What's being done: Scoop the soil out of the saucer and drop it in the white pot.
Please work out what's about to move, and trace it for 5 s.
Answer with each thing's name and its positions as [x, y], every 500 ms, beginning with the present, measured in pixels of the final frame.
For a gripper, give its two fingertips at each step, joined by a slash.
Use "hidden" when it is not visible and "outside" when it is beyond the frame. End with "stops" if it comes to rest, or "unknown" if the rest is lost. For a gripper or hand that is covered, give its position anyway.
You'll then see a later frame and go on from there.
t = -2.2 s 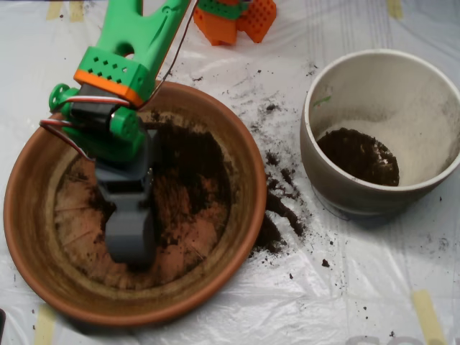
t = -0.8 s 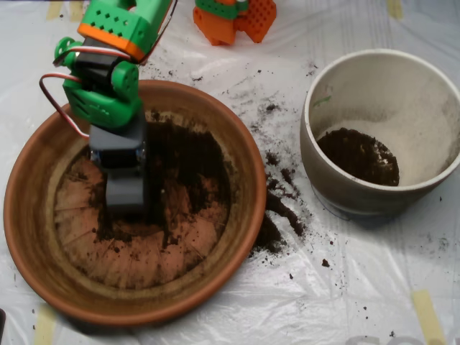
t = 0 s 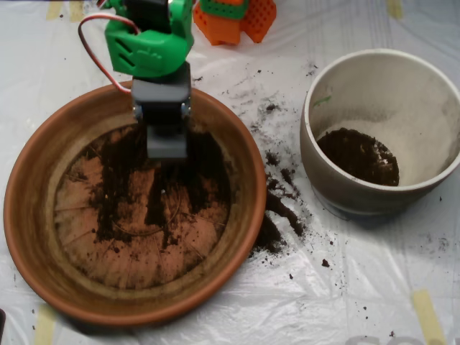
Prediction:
gripper: [161, 158]/[161, 159] [247, 112]/[247, 112] [351, 105]/[367, 111] [350, 105]/[413, 136] [235, 135]/[232, 180] [141, 159]/[114, 220] [116, 169]/[97, 239] [104, 183]/[88, 246] [90, 181]/[78, 220] [102, 167]/[95, 192] [126, 160]/[126, 161]

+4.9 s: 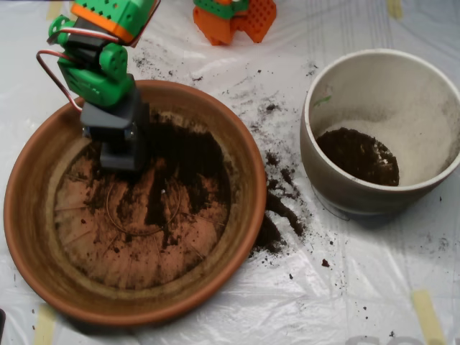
gripper: [120, 161]/[119, 162] [161, 157]/[161, 157] [204, 144]/[204, 144] [307, 121]/[307, 121] [381, 112]/[433, 133] [358, 109]/[420, 145] [236, 120]/[234, 165] [137, 132]/[97, 170] [108, 148]/[65, 181] [90, 153]/[58, 174] [93, 153]/[81, 161]

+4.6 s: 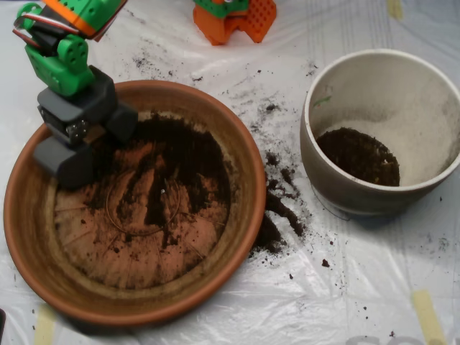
gripper: [85, 155]/[54, 176] [102, 152]/[96, 156] [146, 154]/[146, 154] [192, 141]/[192, 142] [271, 126]/[272, 126] [382, 126]/[387, 129] [401, 110]/outside [288, 89]/[329, 120] [196, 138]/[214, 186] [191, 141]/[229, 193] [173, 151]/[215, 199]

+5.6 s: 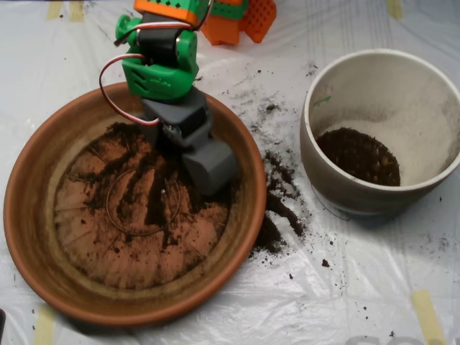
gripper: [167, 160]/[203, 194] [167, 161]/[169, 163] [175, 162]/[175, 163] [204, 163]/[204, 164] [288, 126]/[289, 127] [369, 122]/[406, 136] [363, 107]/[436, 137] [263, 120]/[286, 170] [167, 135]/[162, 204] [150, 144]/[153, 228] [143, 160]/[139, 241]

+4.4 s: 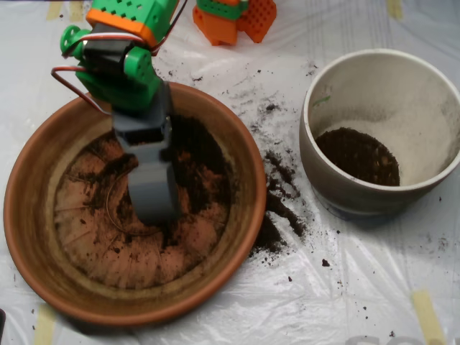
gripper: [150, 142]/[151, 226] [141, 158]/[138, 238] [148, 166]/[143, 242] [158, 153]/[156, 193] [143, 156]/[135, 186] [159, 155]/[158, 161] [172, 152]/[172, 152] [182, 154]/[182, 154] [303, 124]/[303, 124] [380, 106]/[439, 125] [356, 103]/[421, 131]

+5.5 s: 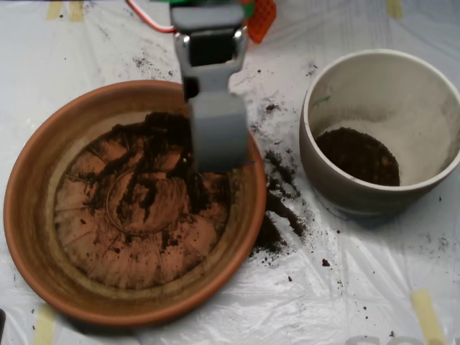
gripper: [199, 125]/[208, 171] [171, 142]/[194, 191] [177, 157]/[211, 192] [173, 156]/[200, 178] [159, 145]/[179, 157] [138, 152]/[139, 152] [177, 150]/[177, 150] [253, 126]/[253, 126] [365, 110]/[385, 117] [355, 105]/[436, 140] [252, 121]/[277, 175]

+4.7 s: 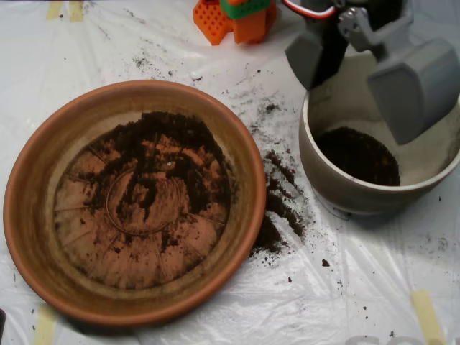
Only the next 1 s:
gripper: [342, 101]/[415, 137] [197, 136]/[201, 197] [127, 143]/[96, 187]

